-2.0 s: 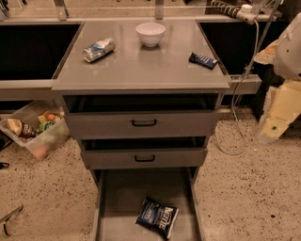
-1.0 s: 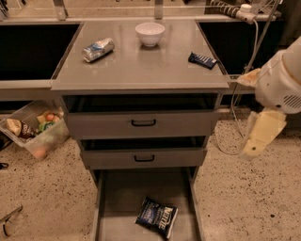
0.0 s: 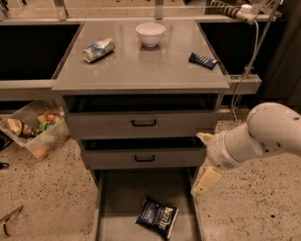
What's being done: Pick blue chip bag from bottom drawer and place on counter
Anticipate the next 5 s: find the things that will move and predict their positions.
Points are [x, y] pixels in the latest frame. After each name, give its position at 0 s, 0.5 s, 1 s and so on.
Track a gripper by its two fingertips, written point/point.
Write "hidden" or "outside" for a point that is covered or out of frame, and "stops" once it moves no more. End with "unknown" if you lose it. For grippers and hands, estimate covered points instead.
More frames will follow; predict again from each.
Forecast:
robot gripper with yellow fingers: [198, 135]/[194, 194] [195, 139]/[190, 197] [185, 153]/[178, 208] [178, 165]/[167, 215] [174, 176]/[162, 221] [175, 180]/[163, 223] [177, 183]/[164, 224] [173, 191]/[161, 228] [170, 195]/[159, 231] [168, 198]/[157, 233] [165, 199]/[155, 229]

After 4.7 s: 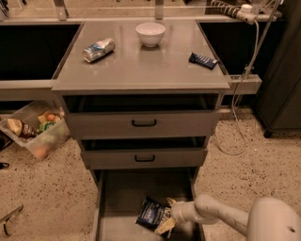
blue chip bag: [158, 217] [155, 215] [153, 214] [152, 211] [152, 204] [152, 190] [151, 183] [149, 171] [143, 144] [142, 121] [139, 115]
robot gripper with yellow fingers: [167, 198]/[156, 232] [164, 200]/[154, 228] [160, 203]/[153, 224] [160, 204]/[154, 220] [161, 199]/[154, 214] [163, 183]/[156, 201] [162, 175]/[155, 194] [160, 163]/[153, 183] [158, 135]/[150, 157] [160, 114]/[148, 136] [157, 107]/[145, 130]

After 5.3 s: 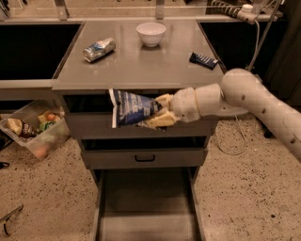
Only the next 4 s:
blue chip bag: [136, 109] [127, 87] [127, 62] [130, 44] [132, 39] [135, 40] [138, 46] [141, 48] [141, 48]
robot gripper with yellow fingers: [153, 100]/[142, 123] [144, 75]/[136, 100] [144, 50]/[136, 76] [147, 35]/[138, 60] [148, 35]/[135, 54] [149, 39]/[138, 54] [150, 45]/[140, 58] [154, 47]/[144, 59] [154, 47]/[144, 59]

